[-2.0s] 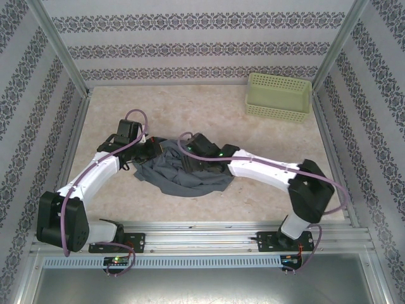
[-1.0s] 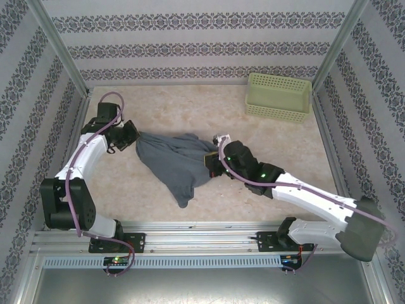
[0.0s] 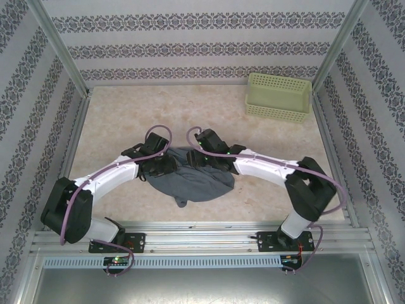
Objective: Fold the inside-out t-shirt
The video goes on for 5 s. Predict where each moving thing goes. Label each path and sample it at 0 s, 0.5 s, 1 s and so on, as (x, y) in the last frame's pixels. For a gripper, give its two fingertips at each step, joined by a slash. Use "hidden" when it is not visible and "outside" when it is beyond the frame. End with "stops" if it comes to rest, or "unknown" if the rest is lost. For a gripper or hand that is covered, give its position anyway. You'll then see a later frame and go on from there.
dark grey t-shirt: (190, 175) (192, 170) (195, 166) (196, 166) (195, 167) (193, 168) (187, 174) (188, 175) (190, 172) stops
robot's left gripper: (168, 169)/(174, 167) (165, 161)/(165, 161) (149, 139)/(149, 139) (150, 155)/(160, 154) (152, 169)/(162, 166) (150, 170)/(156, 168) (146, 150)/(153, 148) (165, 169)/(180, 171) (168, 158)/(168, 158) (173, 148)/(173, 148) (169, 150)/(169, 150)
robot's right gripper: (190, 157)/(202, 155) (207, 142)/(207, 142) (241, 154)/(241, 154) (224, 149)/(240, 151) (187, 174)/(201, 171) (190, 159)/(190, 159) (197, 146)/(197, 146) (195, 147)/(195, 147) (214, 146)/(214, 146) (222, 142)/(231, 142) (197, 165)/(209, 164)

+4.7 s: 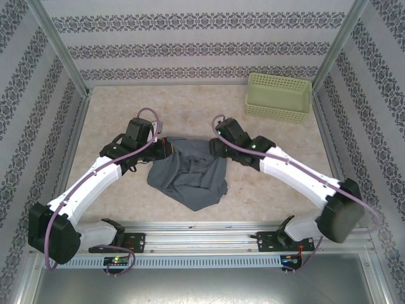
dark grey t-shirt: (189, 171) (188, 170) (186, 169) (184, 168) (188, 158) (190, 154) (190, 161) (190, 168) stops
robot's left gripper: (171, 149)/(171, 149) (169, 150)/(169, 150) (170, 151)/(170, 151) (150, 141)/(150, 141) (141, 132)/(141, 132) (145, 121)/(145, 120) (144, 150)/(152, 146) (176, 165)/(190, 164) (197, 170)/(208, 171) (193, 174)/(193, 174) (188, 170)/(188, 170)
robot's right gripper: (214, 145)/(227, 144) (191, 169)/(203, 168) (191, 165)/(199, 165) (196, 156)/(196, 156) (221, 149)/(221, 149) (211, 141)/(211, 141) (184, 161)/(192, 159) (222, 163)/(232, 164) (220, 168)/(228, 171) (223, 165)/(223, 165) (226, 157)/(226, 157)

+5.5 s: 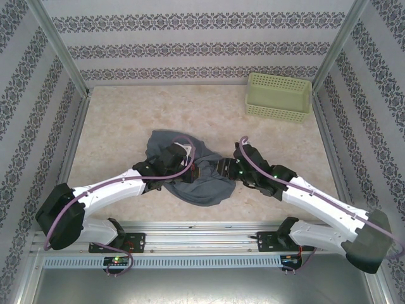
robot's left gripper: (198, 172)/(198, 172) (200, 175)/(200, 175) (201, 175)/(201, 175) (196, 171)/(196, 171) (185, 163)/(185, 163) (192, 165)/(203, 170) (199, 163)/(203, 165) (211, 168)/(211, 169) (203, 164)/(203, 164) (204, 165)/(204, 165) (203, 168)/(204, 168)
robot's right gripper: (221, 165)/(230, 167) (214, 169)/(221, 172) (217, 173)/(223, 176) (219, 164)/(219, 164) (224, 158)/(224, 158) (220, 156)/(220, 156) (216, 155)/(216, 155) (228, 151)/(228, 151) (219, 169)/(226, 170) (212, 171)/(219, 173) (208, 170)/(216, 173)

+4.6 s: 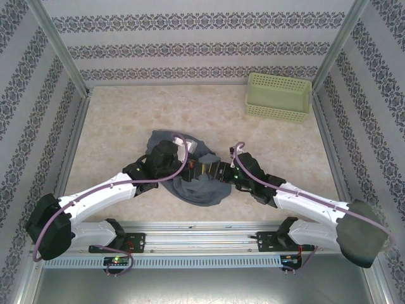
robot's left gripper: (204, 167)/(204, 167) (203, 168)/(204, 168) (203, 168)/(204, 168) (193, 161)/(193, 161) (184, 162)/(184, 162) (205, 169)/(205, 169) (209, 169)/(209, 169) (206, 165)/(206, 165) (199, 163)/(199, 163) (202, 167)/(202, 167) (208, 167)/(209, 167)
robot's right gripper: (211, 168)/(217, 169) (208, 170)/(217, 174) (208, 173)/(215, 177) (218, 173)/(218, 173) (233, 170)/(233, 170) (234, 173)/(246, 177) (220, 174)/(239, 177) (223, 173)/(239, 175) (241, 183)/(250, 185) (252, 179)/(252, 179) (221, 179)/(234, 180)

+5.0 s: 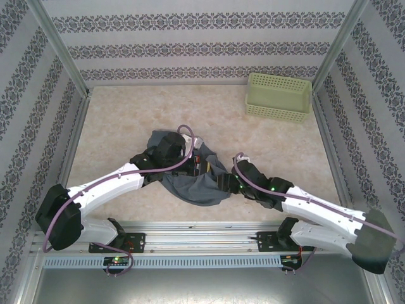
dark grey t-shirt: (188, 168) (189, 168) (189, 168) (189, 168) (189, 168) (189, 168) (189, 168) (189, 168) (194, 169) (200, 170) (202, 167)
robot's left gripper: (209, 167)/(209, 167) (208, 168)/(208, 168) (195, 171)/(195, 171) (191, 168)/(191, 168) (189, 167)/(190, 167) (188, 166)/(188, 166) (188, 167)/(188, 167) (184, 166)/(193, 165) (165, 166)/(182, 165) (178, 167)/(178, 167) (164, 140)/(164, 140)
robot's right gripper: (221, 179)/(234, 179) (227, 165)/(228, 165) (216, 158)/(222, 158) (205, 165)/(211, 163) (202, 163)/(210, 160) (201, 168)/(210, 165) (204, 168)/(204, 168) (221, 157)/(221, 157) (261, 166)/(261, 166) (276, 171)/(276, 171) (268, 171)/(268, 171)

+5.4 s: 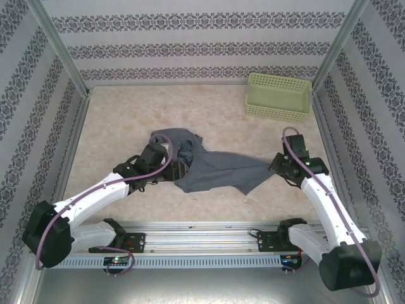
dark grey t-shirt: (204, 164) (203, 161) (205, 164) (214, 167) (221, 169) (222, 169) (224, 168) stops
robot's left gripper: (171, 171)/(183, 170) (147, 145)/(163, 140) (170, 150)/(173, 149) (188, 172)/(193, 171) (158, 168)/(168, 164) (156, 178)/(166, 174) (168, 174)/(177, 173) (186, 175)/(189, 175) (177, 151)/(178, 151) (169, 159)/(175, 159) (182, 168)/(191, 169)
robot's right gripper: (279, 167)/(279, 167) (266, 152)/(281, 159) (207, 173)/(222, 176) (228, 153)/(242, 160) (193, 166)/(210, 166) (191, 174)/(193, 174) (210, 157)/(210, 157) (222, 160)/(222, 160) (228, 154)/(228, 154) (217, 154)/(217, 154) (205, 152)/(205, 152)

